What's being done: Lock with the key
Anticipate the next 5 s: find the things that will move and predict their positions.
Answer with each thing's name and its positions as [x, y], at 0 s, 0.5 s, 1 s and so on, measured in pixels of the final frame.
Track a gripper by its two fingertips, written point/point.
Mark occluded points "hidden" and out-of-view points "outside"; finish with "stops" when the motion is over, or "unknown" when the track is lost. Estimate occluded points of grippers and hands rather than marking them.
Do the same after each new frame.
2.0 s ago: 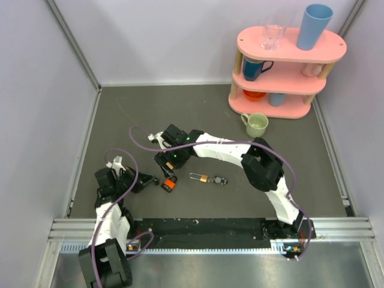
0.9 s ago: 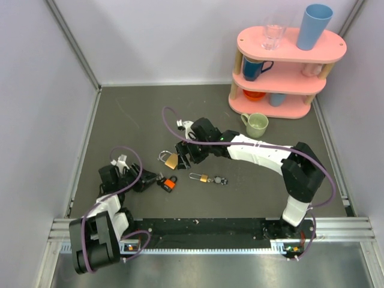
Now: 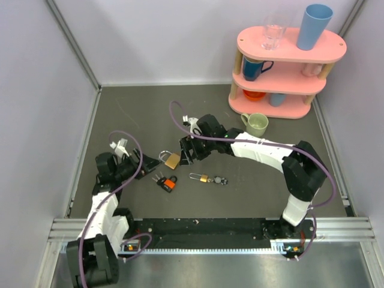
silver key with grey charm: [218, 180] [218, 180] [218, 180] [218, 180] [210, 187] [210, 187] [210, 187] [210, 187] [210, 187] [209, 187] [202, 182]
robot's left gripper: [155, 167]/[162, 161] [180, 165]/[187, 162] [192, 169]/[198, 166] [191, 177]/[197, 174] [195, 174]/[200, 170] [195, 167]/[201, 165] [190, 180]/[194, 178] [193, 181]/[195, 179] [197, 180]/[199, 179] [196, 179]/[198, 178] [191, 163]/[198, 161]
robot's right gripper: [181, 164]/[191, 158] [199, 162]/[210, 159] [205, 168]/[215, 166] [204, 177]/[213, 175] [194, 184]/[202, 181] [193, 178]/[201, 176] [203, 172]/[209, 172] [202, 179]/[204, 179] [199, 178]/[201, 179] [199, 178]/[199, 178] [198, 172]/[198, 172]

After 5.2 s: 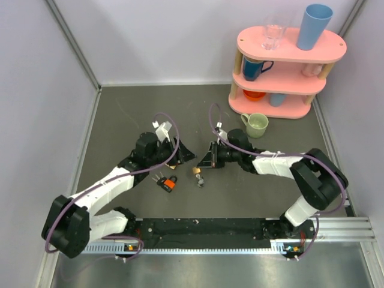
small long-shackle brass padlock: [196, 168] [198, 150] [200, 146] [202, 143] [202, 141] [201, 140] [200, 139] [199, 138] [200, 144] stops
silver key with grey charm: [200, 181] [202, 165] [199, 162] [200, 160] [202, 158] [203, 157] [203, 156] [201, 156] [200, 162] stops
robot's left gripper: [189, 158]/[197, 156] [191, 154]/[198, 154] [197, 148]/[201, 150] [199, 149]/[203, 150] [204, 151]/[207, 153] [207, 151]/[209, 153] [208, 150]/[208, 150] [204, 150]/[204, 150] [205, 157]/[205, 157] stops
robot's right gripper: [198, 166]/[198, 166] [201, 148]/[201, 148] [203, 146]/[203, 146] [205, 144]/[205, 144] [205, 142]/[205, 142] [205, 142]/[205, 142] [205, 139]/[205, 139] [204, 140]/[210, 140] [203, 141]/[205, 132] [200, 140]/[197, 133] [197, 135]/[197, 135]

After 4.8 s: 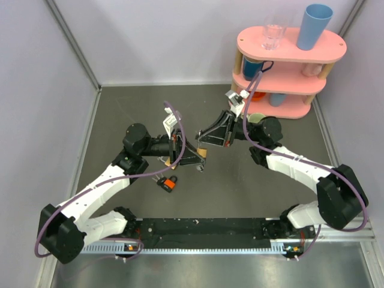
small long-shackle brass padlock: [202, 147] [203, 142] [202, 143] [202, 146] [202, 146] [209, 139] [211, 136] [213, 136] [215, 132] [213, 137] [212, 140]
silver key with grey charm: [200, 165] [202, 162] [202, 162] [201, 164] [202, 164] [207, 158] [208, 156] [207, 155] [209, 152] [208, 157] [209, 158]
robot's left gripper: [206, 159]/[206, 160] [206, 154]/[206, 154] [206, 156]/[206, 157] [206, 158]/[206, 159] [206, 158]/[206, 159] [204, 146]/[205, 158] [209, 134]/[210, 144] [216, 143]/[217, 146] [218, 142]/[218, 143] [216, 148]/[216, 149] [215, 150]/[215, 151]
robot's right gripper: [196, 138]/[196, 137] [202, 133]/[202, 133] [203, 136]/[203, 134] [197, 137]/[197, 135] [196, 136]/[196, 136] [209, 128]/[209, 128] [209, 126]/[209, 126] [211, 125]/[211, 125] [211, 126]/[212, 124] [209, 132]/[210, 128] [210, 130]/[210, 130]

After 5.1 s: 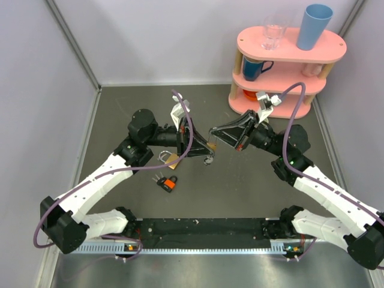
robot's left gripper: [215, 151]/[215, 151] [215, 150]/[215, 151] [216, 149]/[215, 150] [217, 148]/[217, 148] [218, 148]/[218, 149] [218, 149]/[218, 150] [218, 149]/[218, 149] [216, 149]/[216, 149] [214, 146]/[214, 147] [211, 144]/[211, 145] [209, 134]/[210, 139]

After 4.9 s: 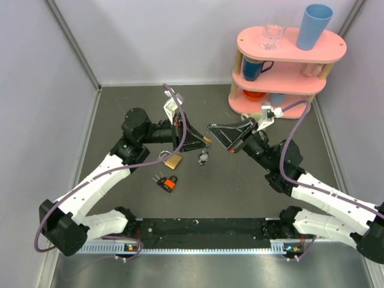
small long-shackle brass padlock: [209, 135] [207, 153] [211, 151] [215, 149] [214, 149] [214, 148] [215, 146] [215, 144] [216, 144] [216, 149] [208, 157]
silver key with grey charm: [204, 155] [207, 167] [210, 163] [209, 163] [208, 165] [210, 166] [210, 170] [207, 176] [206, 175] [200, 153] [185, 156]
robot's left gripper: [211, 142]/[211, 143] [182, 109]/[187, 117] [178, 127]/[181, 132] [198, 143]/[199, 148] [208, 153]/[209, 158] [213, 159]/[213, 159] [214, 160]/[214, 160] [209, 171]/[209, 171] [208, 172]/[208, 172] [203, 147]/[203, 147] [185, 151]/[185, 151]
robot's right gripper: [206, 128]/[206, 128] [206, 141]/[206, 141] [215, 135]/[215, 135] [215, 135]/[215, 135] [214, 135]/[214, 135] [214, 135]/[214, 135] [214, 135]/[214, 135] [217, 130]/[217, 130] [218, 130]/[218, 130] [216, 136]/[216, 136] [205, 145]/[205, 145]

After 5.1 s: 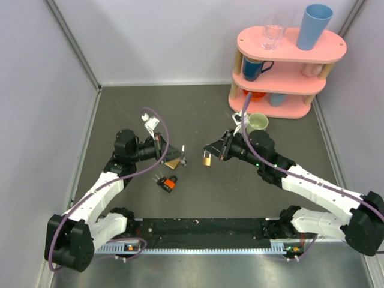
small long-shackle brass padlock: [207, 158] [201, 169] [196, 176] stops
silver key with grey charm: [184, 157] [184, 166] [184, 173] [186, 175] [188, 174] [189, 172] [191, 171] stops
robot's left gripper: [185, 154]/[185, 154] [184, 162]/[184, 162] [186, 168]/[186, 168] [188, 170]/[188, 170] [190, 169]/[190, 169] [191, 167]/[191, 167] [189, 169]/[191, 168] [183, 165]/[191, 163] [182, 160]/[190, 160] [176, 152]/[186, 153] [149, 135]/[166, 135]
robot's right gripper: [204, 147]/[204, 147] [195, 159]/[195, 159] [192, 169]/[192, 169] [190, 167]/[190, 167] [188, 165]/[195, 165] [193, 150]/[208, 152] [200, 144]/[214, 146] [202, 145]/[216, 147] [203, 144]/[217, 146] [209, 140]/[223, 141] [228, 134]/[244, 133]

